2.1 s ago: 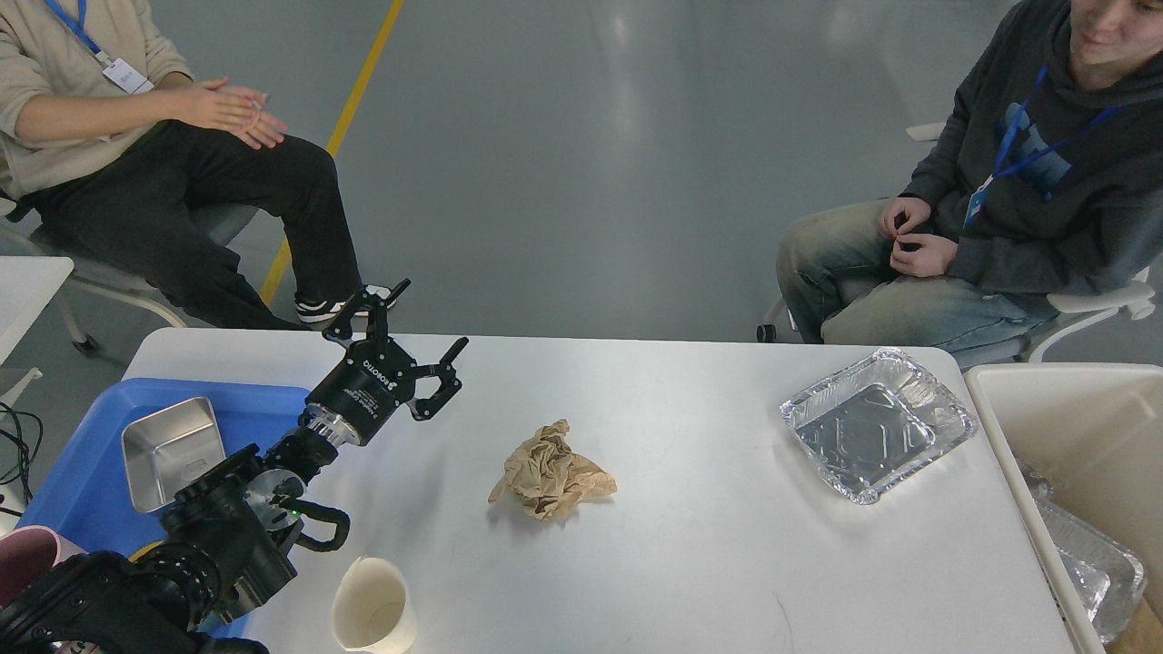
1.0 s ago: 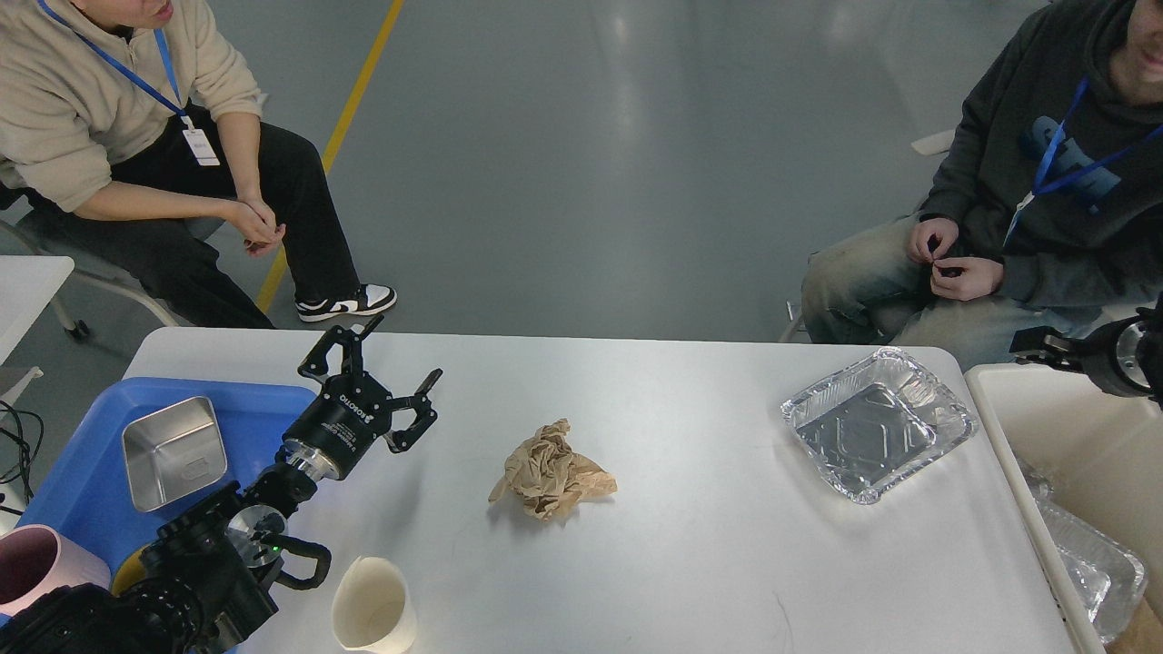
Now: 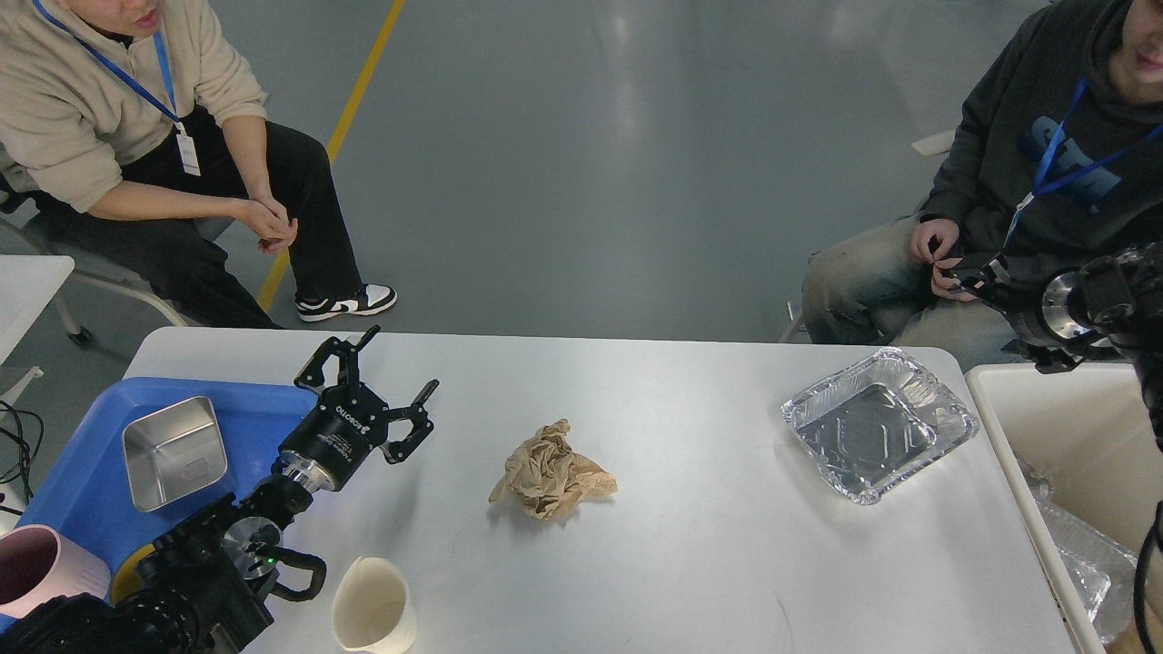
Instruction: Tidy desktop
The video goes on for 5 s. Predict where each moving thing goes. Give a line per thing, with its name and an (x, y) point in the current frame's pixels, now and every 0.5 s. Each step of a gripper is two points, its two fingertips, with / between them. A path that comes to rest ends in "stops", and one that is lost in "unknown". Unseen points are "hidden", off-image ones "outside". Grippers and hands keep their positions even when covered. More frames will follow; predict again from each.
aluminium foil tray: (878, 425) (878, 425) (878, 425) (878, 425) (878, 425) (877, 424) (870, 416) (873, 391) (924, 324) (946, 236) (834, 322)
robot's left gripper: (384, 329)/(435, 379) (383, 334)/(434, 383) (379, 342)/(430, 391) (377, 343)/(427, 391) (378, 341)/(429, 390) (381, 343)/(431, 392) (381, 344)/(431, 393) (380, 353)/(431, 402) (376, 351)/(426, 400) (363, 343)/(415, 392) (312, 332)/(366, 379)
robot's right gripper: (954, 286)/(1002, 341) (894, 276)/(902, 345) (889, 332)/(868, 401) (845, 388)/(814, 450) (835, 425)/(801, 483) (824, 437)/(796, 486) (810, 452)/(801, 467) (804, 458)/(804, 458) (905, 423)/(905, 423) (982, 278)/(982, 278) (872, 356)/(872, 356)

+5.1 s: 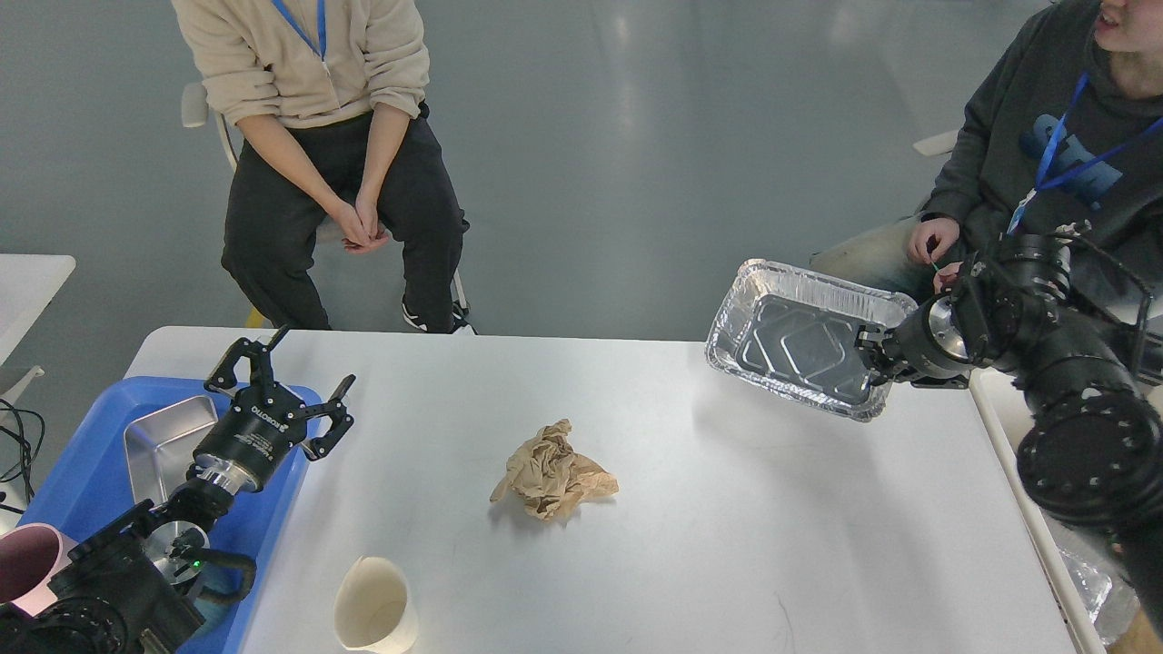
aluminium foil tray: (810, 340) (883, 378) (814, 361) (710, 352) (632, 351) (600, 362) (588, 379) (624, 386) (714, 378) (721, 365) (714, 360)
robot's left gripper: (295, 327)/(352, 373) (273, 329)/(332, 374) (247, 334)/(301, 384) (214, 338)/(267, 390) (141, 314)/(203, 365) (100, 290)/(148, 356) (46, 211)/(56, 302) outside outside (80, 211)/(46, 292) (266, 482)/(197, 523)
robot's right gripper: (875, 377)/(875, 377) (937, 433)/(937, 433) (920, 464)/(920, 464) (792, 416)/(792, 416) (692, 385)/(692, 385) (670, 399)/(670, 399) (654, 423)/(654, 423) (674, 408)/(674, 408) (783, 417)/(783, 417) (793, 397)/(793, 397) (780, 386)/(780, 386)

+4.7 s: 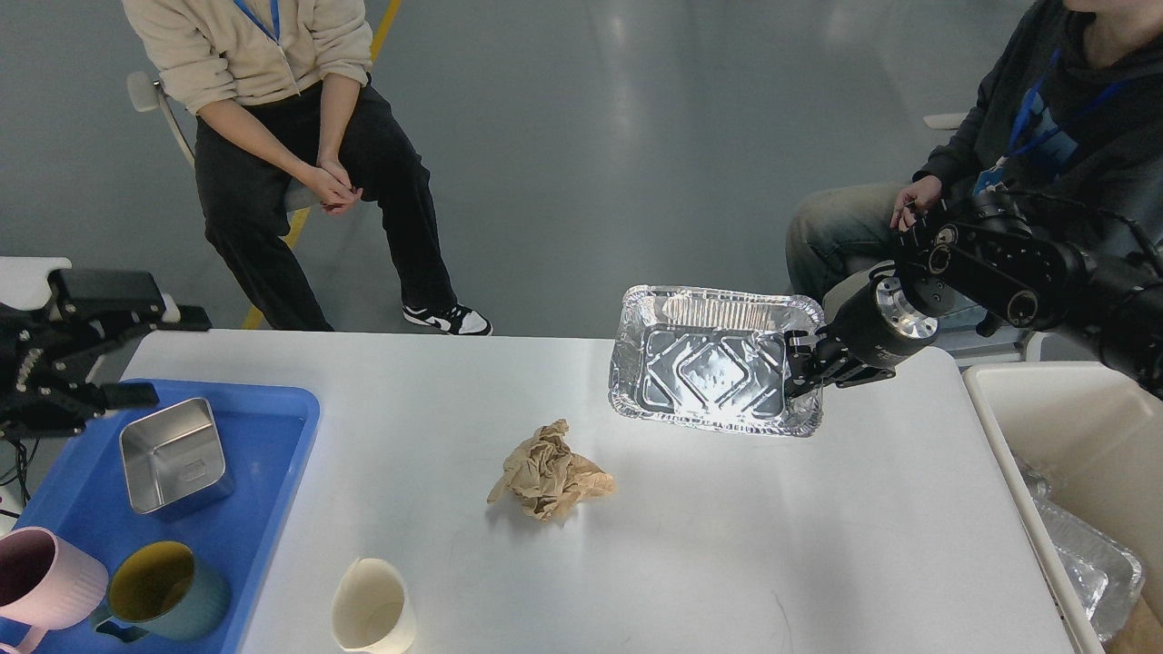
aluminium foil tray: (716, 360) (713, 360) (710, 360) (709, 358) (694, 367) (679, 371) (663, 376) (658, 371) (650, 368) stops
white paper cup: (374, 609) (374, 609) (374, 609) (392, 613) (388, 593) (354, 484) (381, 234) (509, 138) (592, 244) (674, 350) (704, 400)
robot's left gripper: (215, 330)/(164, 395) (336, 533)/(274, 562) (382, 593)/(334, 604) (379, 619)/(377, 619) (368, 603)/(368, 603) (333, 489)/(333, 489) (360, 245)/(359, 245) (497, 156)/(497, 156) (632, 313)/(631, 313) (682, 351)/(621, 351) (739, 269)/(657, 282)
robot's right gripper: (785, 390)/(785, 390) (780, 386)/(780, 386) (780, 389)/(780, 389) (777, 388)/(777, 388) (760, 406)/(760, 406) (740, 412)/(740, 412) (726, 415)/(726, 415) (722, 410)/(722, 410) (710, 395)/(710, 395) stops

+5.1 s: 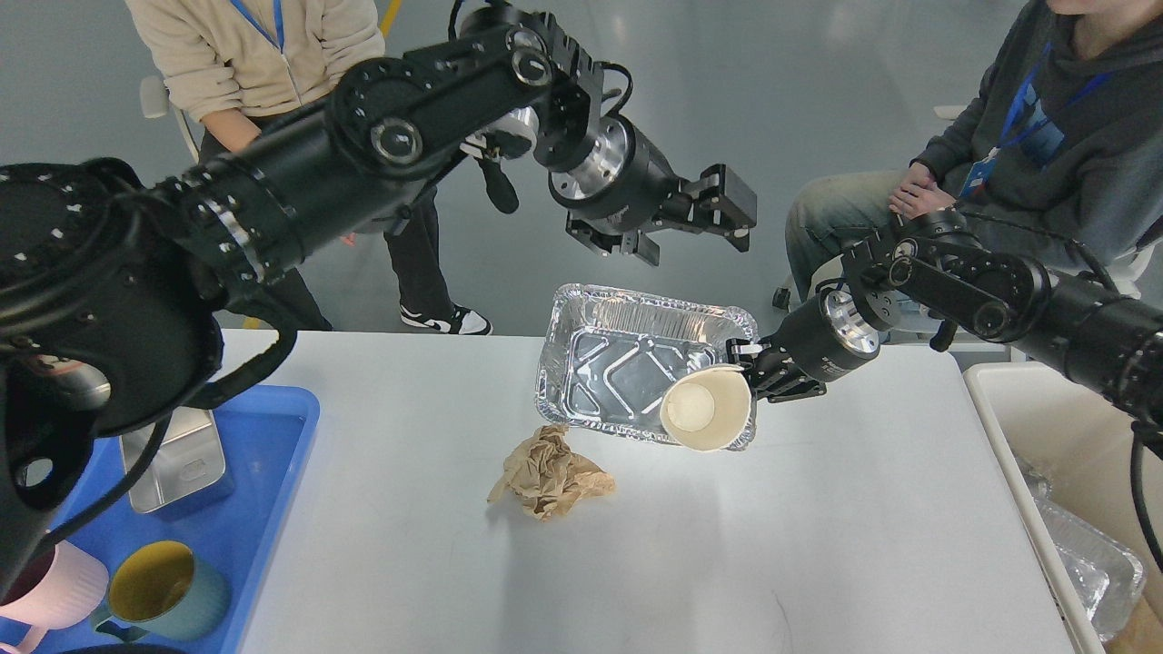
aluminium foil tray: (647, 365) (649, 367) (645, 369) (647, 372) (654, 366) (662, 357) (668, 356) (669, 356) (672, 358) (687, 365) (689, 368)
white paper cup: (707, 407) (716, 418) (710, 416) (710, 420) (716, 412) (722, 401) (728, 400) (729, 400) (732, 401) (744, 407) (745, 412)
crumpled brown paper: (552, 474) (552, 474) (552, 474) (552, 474) (552, 474) (552, 474) (552, 474) (554, 477) (539, 470) (371, 398) (167, 169)
robot's left gripper: (742, 239)/(658, 254) outside/(396, 24) (176, 269)/(104, 313) outside (341, 376)/(269, 398) (514, 433)/(450, 440) (559, 463)/(502, 464) (553, 478)/(511, 476) (536, 486)/(534, 486) (362, 429)/(361, 429) (110, 144)/(108, 145)
robot's right gripper: (713, 403)/(713, 403) (712, 403)/(712, 403) (711, 405)/(711, 405) (712, 408)/(712, 408) (711, 399)/(711, 399) (726, 393)/(726, 393) (733, 393)/(733, 393) (733, 392)/(733, 392) (734, 391)/(734, 391) (752, 398)/(752, 398) (755, 404)/(755, 404)

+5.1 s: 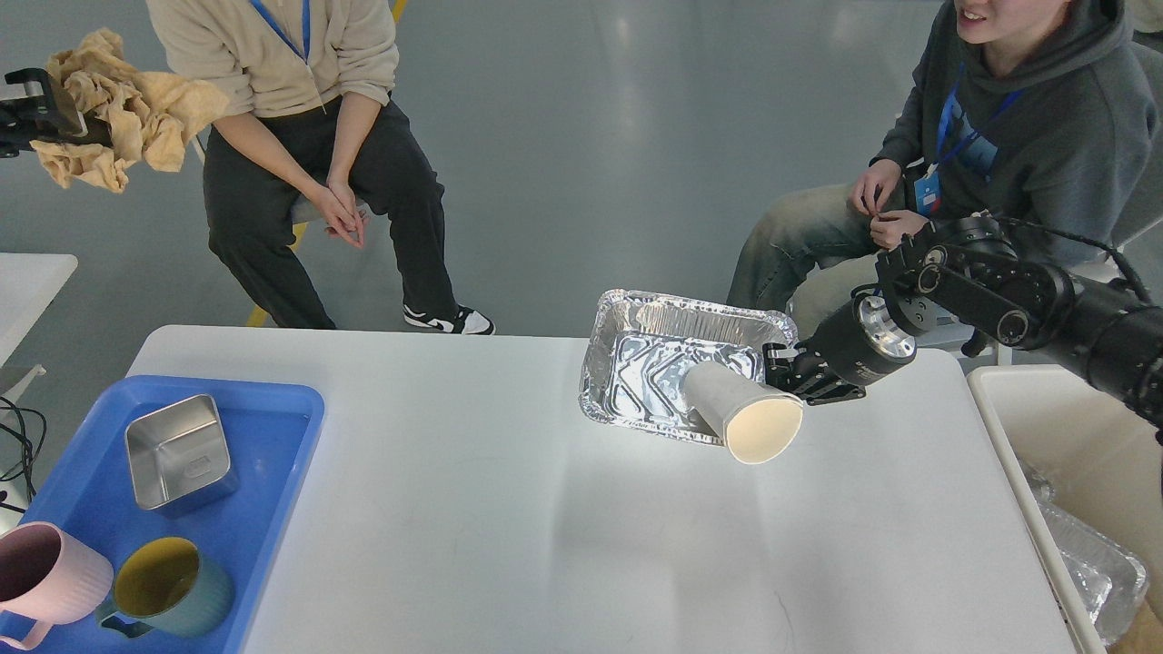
aluminium foil tray: (689, 369) (685, 362) (682, 356) (680, 352) (682, 351) (686, 356) (724, 336) (845, 313) (1065, 371) (1138, 426) (1156, 460)
white paper cup: (745, 412) (743, 406) (741, 400) (740, 396) (744, 396) (748, 398) (778, 378) (886, 361) (1094, 428) (1128, 490) (1143, 511)
crumpled brown paper: (124, 113) (329, 211) (534, 310) (655, 359) (657, 348) (650, 355) (680, 337) (802, 308) (1030, 357) (1102, 418) (1141, 450)
robot's left gripper: (99, 114)/(97, 114) (495, 78)/(492, 78) (603, 336)/(601, 336) (636, 356)/(634, 356) (664, 345)/(593, 345) (683, 310)/(613, 323) (524, 126)/(533, 204) (448, 193)/(484, 259) (379, 171)/(426, 233) (359, 177)/(410, 235) (351, 194)/(403, 250)
robot's right gripper: (754, 405)/(754, 405) (743, 391)/(743, 391) (744, 386)/(744, 386) (746, 387)/(746, 387) (749, 387)/(749, 387) (752, 389)/(752, 389) (775, 375)/(775, 375) (926, 351)/(926, 351) (1117, 450)/(1117, 450) outside outside

